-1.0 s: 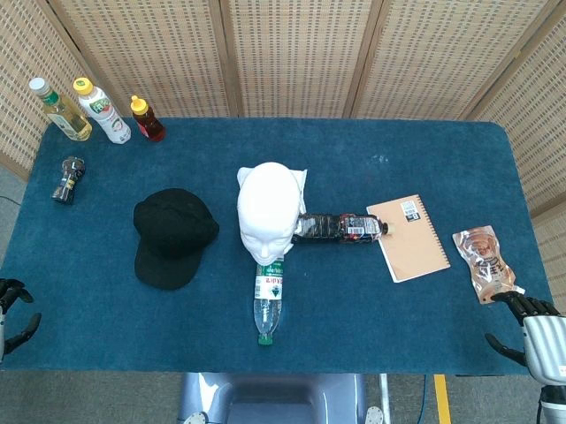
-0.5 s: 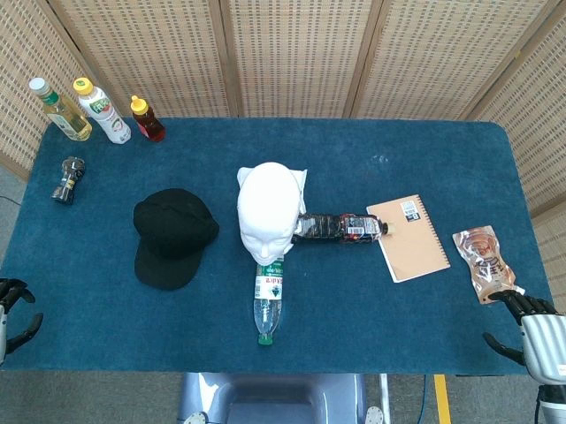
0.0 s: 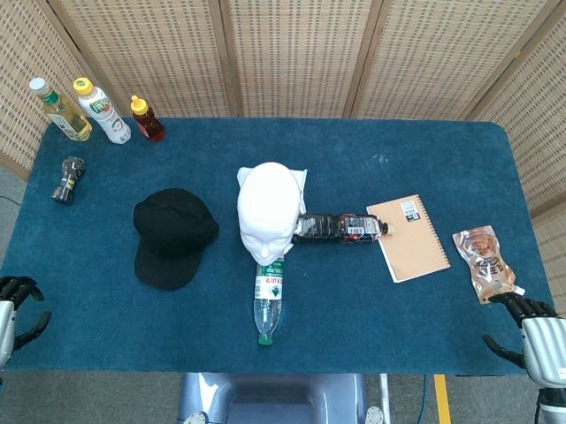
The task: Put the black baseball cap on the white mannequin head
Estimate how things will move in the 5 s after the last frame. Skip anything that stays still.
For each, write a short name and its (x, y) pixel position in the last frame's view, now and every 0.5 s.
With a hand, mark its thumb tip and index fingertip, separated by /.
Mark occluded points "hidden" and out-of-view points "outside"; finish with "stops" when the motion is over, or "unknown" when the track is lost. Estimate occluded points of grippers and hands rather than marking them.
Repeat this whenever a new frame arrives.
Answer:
black baseball cap: (173, 237) (173, 237) (173, 237) (173, 237) (173, 237) (174, 236) (182, 220) (190, 199) (191, 192) (190, 183) (192, 153)
left robot hand: (50, 312)/(42, 299) (88, 299)/(74, 299) (134, 292)/(123, 288) (149, 294)/(141, 285) (152, 293)/(145, 283) (158, 286)/(152, 276) (169, 269)/(163, 260) (181, 238)/(174, 229) (182, 223)/(180, 209) (184, 215)/(183, 202) (180, 198)/(176, 182)
right robot hand: (484, 337)/(489, 299) (485, 337)/(490, 300) (490, 337)/(496, 300) (493, 337)/(500, 300) (495, 338)/(501, 301) (497, 339)/(504, 301) (500, 338)/(507, 301) (503, 338)/(512, 301) stops

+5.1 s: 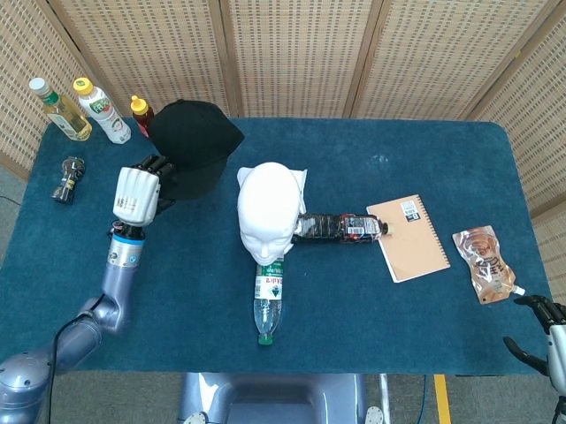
black baseball cap: (193, 148) (225, 140) (259, 168) (270, 185) (271, 195) (267, 199) (261, 205) stops
left robot hand: (179, 194)/(175, 178) (196, 198)/(197, 174) (221, 221)/(230, 196) (232, 235)/(242, 209) (233, 245)/(245, 219) (231, 247)/(241, 218) (229, 249)/(238, 217) (218, 251)/(233, 213) (205, 249)/(218, 213) (181, 254)/(191, 220) (110, 270)/(112, 237)

